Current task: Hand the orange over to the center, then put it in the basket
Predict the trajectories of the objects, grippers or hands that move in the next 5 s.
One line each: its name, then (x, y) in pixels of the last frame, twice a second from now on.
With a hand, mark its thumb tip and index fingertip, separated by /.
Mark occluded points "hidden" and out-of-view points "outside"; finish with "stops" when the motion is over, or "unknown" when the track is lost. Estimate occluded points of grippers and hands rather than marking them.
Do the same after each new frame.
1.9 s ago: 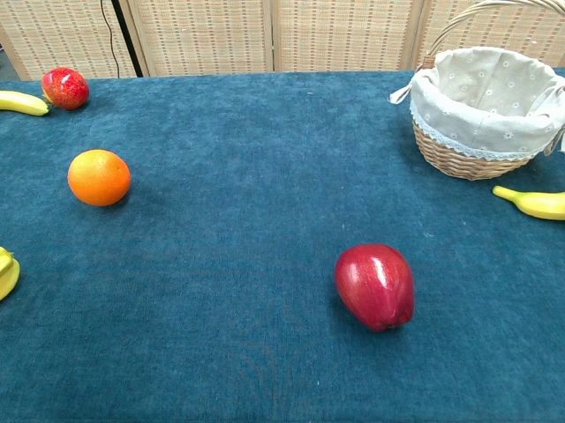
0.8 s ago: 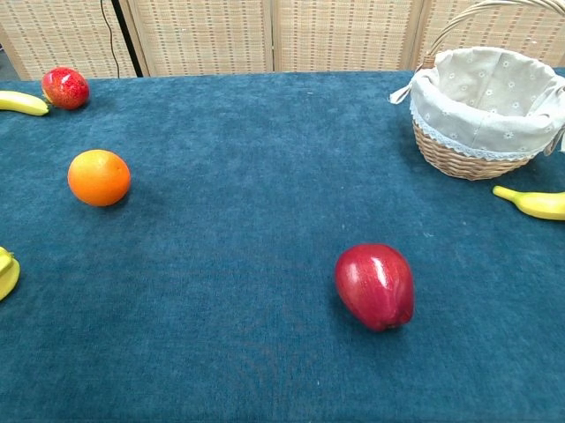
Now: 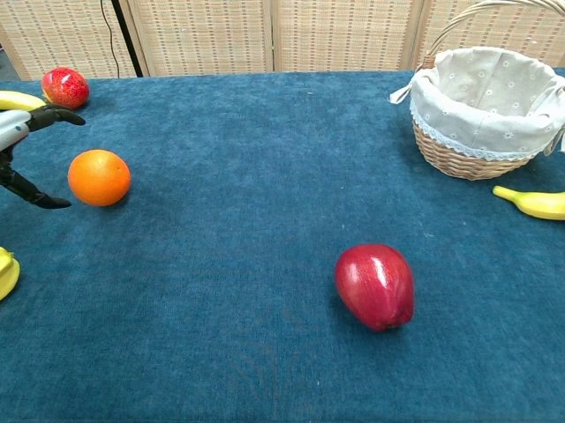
orange: (99, 178) (98, 178) (93, 181) (137, 125) (204, 96) (306, 156) (314, 177) (287, 186) (291, 196) (292, 188) (293, 191)
left robot hand: (70, 204)/(85, 123) (99, 211)/(114, 143) (104, 213)/(110, 160) (149, 163)/(157, 102) (214, 137)/(223, 71) (308, 192)/(323, 130) (316, 215)/(332, 151) (288, 223)/(306, 161) (290, 233)/(310, 171) (275, 216)/(306, 144) (206, 179)/(239, 97)

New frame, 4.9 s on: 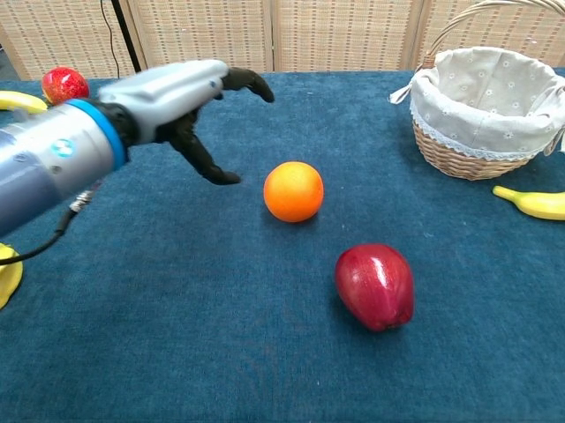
orange: (293, 191) (293, 191) (293, 191) (293, 191) (293, 191) (293, 191) (293, 191) (293, 191) (291, 198) (312, 216) (322, 164)
left robot hand: (239, 180)/(272, 100) (74, 177)/(105, 84) outside outside outside outside outside outside outside outside outside
right robot hand: outside outside outside (561, 216)/(499, 84) (490, 241)/(420, 115) (406, 248)/(334, 135) (348, 230)/(289, 124) (302, 238)/(262, 142) (283, 248)/(258, 177) (285, 248)/(280, 208) (292, 201)/(286, 155)

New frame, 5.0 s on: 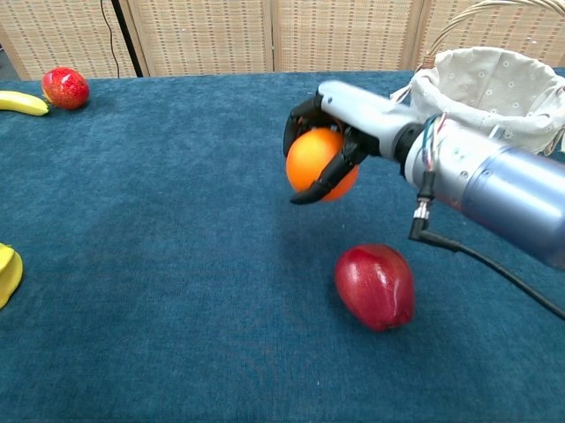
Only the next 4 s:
orange: (322, 164) (353, 99) (391, 59) (437, 51) (478, 34) (514, 37) (489, 75) (470, 106) (470, 106)
right robot hand: (292, 201)/(286, 155) (325, 142)/(314, 96) (367, 106)/(352, 61) (416, 98)/(398, 55) (456, 79)/(439, 38) (490, 84)/(472, 42) (494, 84)/(470, 34) (511, 86)/(484, 30) (563, 95)/(550, 37)

